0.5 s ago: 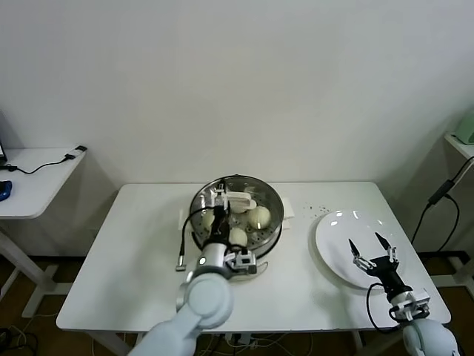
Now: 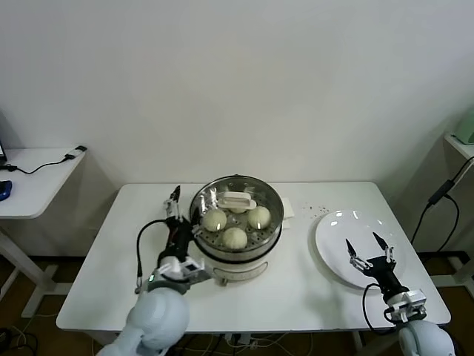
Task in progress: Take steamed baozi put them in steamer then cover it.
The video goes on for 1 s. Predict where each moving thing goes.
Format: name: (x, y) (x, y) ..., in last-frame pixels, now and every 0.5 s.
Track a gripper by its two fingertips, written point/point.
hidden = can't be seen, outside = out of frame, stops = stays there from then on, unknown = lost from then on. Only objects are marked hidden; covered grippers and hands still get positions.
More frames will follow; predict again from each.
robot's left gripper: (180, 186)/(198, 207) (138, 211)/(170, 222) (115, 237)/(147, 239)

